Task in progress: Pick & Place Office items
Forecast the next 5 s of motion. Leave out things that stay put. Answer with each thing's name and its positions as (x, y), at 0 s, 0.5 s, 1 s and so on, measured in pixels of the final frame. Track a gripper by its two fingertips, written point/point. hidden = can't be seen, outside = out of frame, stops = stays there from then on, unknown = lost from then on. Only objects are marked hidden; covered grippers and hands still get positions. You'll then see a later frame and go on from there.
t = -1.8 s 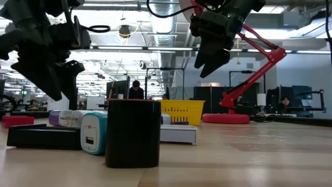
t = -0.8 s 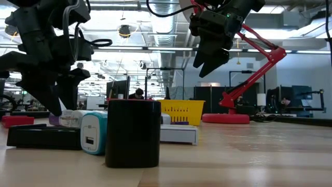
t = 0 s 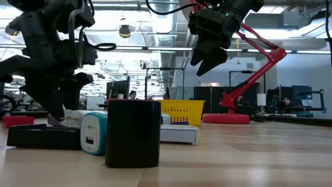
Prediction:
robot's left gripper: (77, 118)/(65, 120) (72, 118)/(62, 119) (121, 2)/outside outside outside outside outside outside outside outside outside
robot's right gripper: (192, 66)/(197, 75) (192, 66)/(197, 75) (165, 26)/(169, 48) outside outside outside outside outside outside outside outside

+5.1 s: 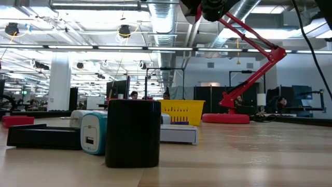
purple and white USB charger: hidden hidden hidden (123, 3) (120, 1) (120, 0) hidden (120, 1) (119, 1) (116, 11) (105, 23)
robot's left gripper: outside outside outside (123, 7)/outside (124, 3)/outside outside outside outside outside (119, 17)/(119, 11) (110, 22)/(108, 15)
robot's right gripper: outside outside outside outside/(122, 8) outside/(119, 5) outside/(119, 1) outside outside/(119, 3) outside/(122, 8) outside/(127, 15) outside/(118, 4)

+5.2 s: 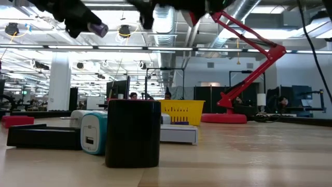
purple and white USB charger: (98, 29) (109, 39) (120, 74) (123, 92) hidden hidden hidden hidden hidden hidden hidden
robot's left gripper: (103, 31)/(102, 25) (114, 43)/(114, 36) (125, 74)/(126, 69) (129, 94)/(130, 92) (133, 101)/(133, 100) (132, 108)/(132, 108) (133, 110)/(132, 110) (133, 110)/(132, 110) (135, 91)/(135, 90) (115, 67)/(118, 58) (95, 79)/(93, 65)
robot's right gripper: outside outside outside outside outside outside outside outside outside outside/(188, 1) outside/(188, 3)

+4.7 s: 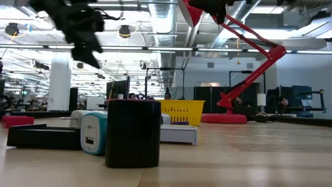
small pink block: hidden hidden hidden hidden hidden hidden hidden hidden (104, 100) (115, 76) (128, 68)
robot's left gripper: (100, 68)/(101, 53) (90, 92)/(90, 80) (84, 104)/(83, 99) (86, 111)/(83, 108) (98, 120)/(98, 123) (100, 123)/(102, 126) (99, 122)/(102, 124) (100, 123)/(101, 124) (89, 108)/(88, 107) (108, 58)/(109, 52) (128, 74)/(130, 70)
robot's right gripper: outside/(188, 2) outside/(188, 6) outside/(188, 9) outside/(188, 9) outside/(188, 10) outside/(188, 10) outside/(188, 10) outside/(188, 10) outside/(188, 13) stops

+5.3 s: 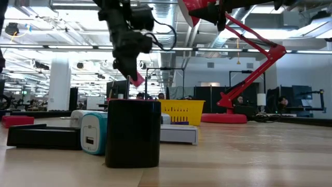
small pink block: (136, 79) (136, 98) hidden hidden hidden hidden hidden hidden hidden hidden hidden
robot's left gripper: (133, 83)/(135, 80) (132, 100)/(134, 99) (123, 105)/(124, 104) (124, 107)/(124, 107) (121, 114)/(121, 115) (123, 111)/(123, 112) (127, 86)/(129, 84) (93, 69)/(87, 60) (81, 81)/(60, 71) (47, 127)/(19, 127) (40, 118)/(11, 112)
robot's right gripper: outside/(188, 13) (186, 0)/(188, 16) (187, 2)/(189, 17) (187, 3)/(189, 19) (187, 4)/(189, 19) (187, 5)/(189, 20) (187, 5)/(189, 20) (187, 5)/(189, 20) (187, 9)/(189, 23) stops

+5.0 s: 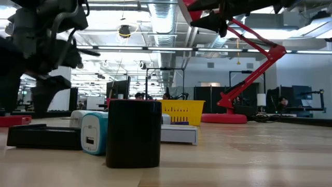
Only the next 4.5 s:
flat red box: (14, 121) (4, 121) (1, 119) (1, 119) (11, 109) (53, 72) (110, 26) (135, 8) stops
robot's left gripper: (40, 118)/(11, 112) (18, 118)/outside (3, 104)/outside outside outside (65, 74)/(59, 64) (130, 23)/(130, 12) (134, 12)/(135, 1) stops
robot's right gripper: (187, 10)/(190, 24) (187, 13)/(190, 26) (187, 14)/(190, 27) (187, 14)/(190, 27) (187, 13)/(190, 27) (187, 11)/(190, 24) outside/(187, 9) outside/(159, 8) outside/(139, 5) (129, 3)/(139, 9)

